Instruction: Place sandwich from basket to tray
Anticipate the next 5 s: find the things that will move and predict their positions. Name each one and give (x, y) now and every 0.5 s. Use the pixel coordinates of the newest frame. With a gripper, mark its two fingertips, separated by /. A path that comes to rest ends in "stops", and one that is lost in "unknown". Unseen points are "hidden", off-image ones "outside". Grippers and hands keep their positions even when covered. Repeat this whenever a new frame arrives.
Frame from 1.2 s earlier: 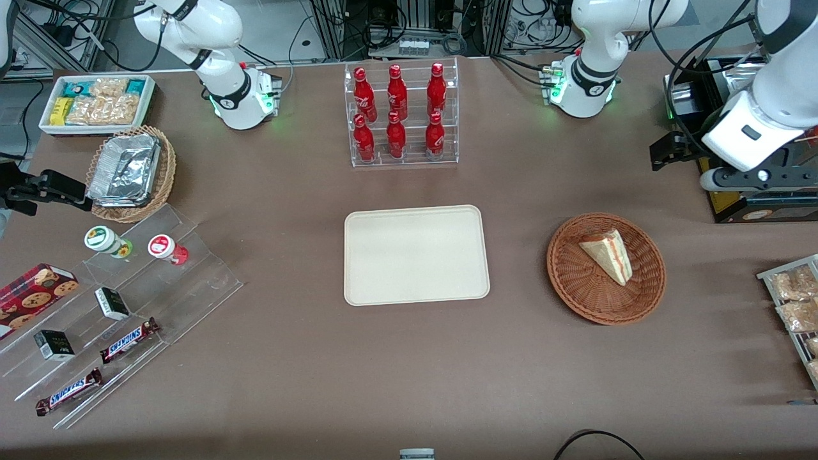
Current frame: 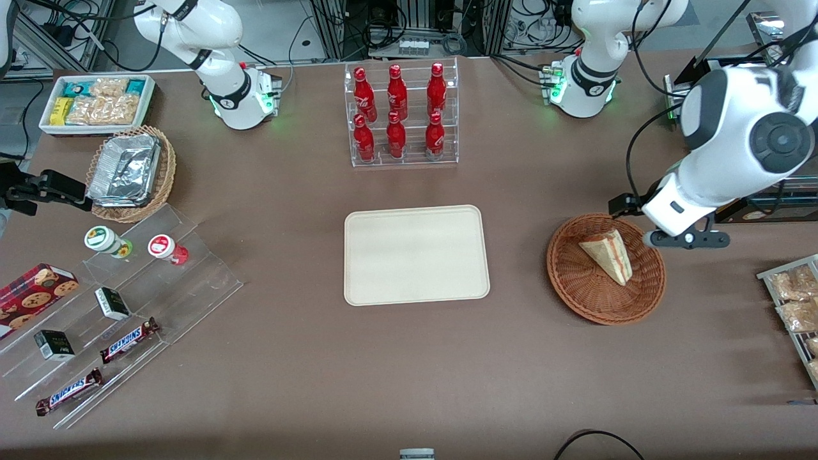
triangular sandwich: (608, 256) (608, 256) (608, 256) (608, 256) (609, 255) (613, 252) (617, 249) (558, 245) (493, 241) (438, 246) (417, 250)
gripper: (615, 216)/(658, 216) (611, 232)/(651, 230) (618, 251)/(645, 229) (610, 253)/(634, 229) (601, 256)/(625, 233) (594, 255)/(615, 235) (608, 238)/(617, 230) (564, 224)/(571, 221) (487, 217)/(494, 216) (430, 221)/(437, 220) (412, 235)/(419, 234)

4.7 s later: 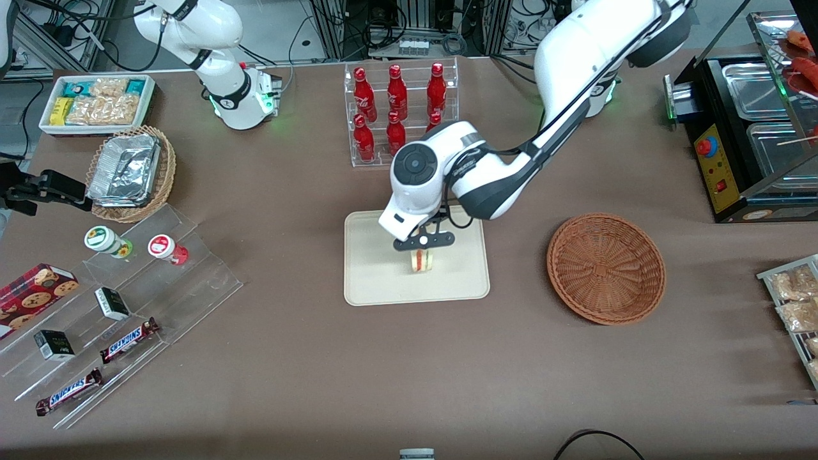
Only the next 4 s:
gripper: (418, 226)/(425, 225) (407, 236)/(414, 235) (408, 236)/(414, 235) (401, 239)/(419, 235) (394, 237)/(429, 228) (419, 230)/(459, 221) (477, 245)/(519, 238) (527, 241)/(571, 238) (564, 213)/(610, 215)

